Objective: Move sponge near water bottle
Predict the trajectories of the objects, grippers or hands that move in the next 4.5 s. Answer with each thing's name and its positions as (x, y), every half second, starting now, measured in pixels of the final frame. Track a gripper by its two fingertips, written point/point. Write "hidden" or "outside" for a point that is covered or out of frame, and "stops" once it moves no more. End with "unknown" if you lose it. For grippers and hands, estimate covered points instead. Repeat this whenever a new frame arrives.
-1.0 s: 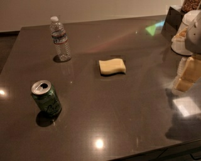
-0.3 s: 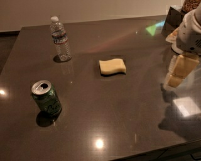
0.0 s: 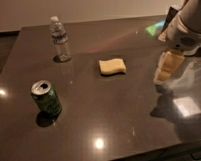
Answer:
yellow sponge: (112, 67) (112, 67) (112, 67) (112, 67) (112, 67) (111, 67) (108, 66) (99, 60) (88, 55) (86, 54)
robot gripper: (158, 82)/(160, 39) (145, 77)/(150, 39) (133, 75)/(140, 42) (124, 77)/(132, 47) (116, 79)/(123, 52) (110, 79)/(115, 56) (108, 74)/(111, 59) (99, 67)/(102, 53) (89, 61)/(91, 48) (86, 61)/(88, 48)

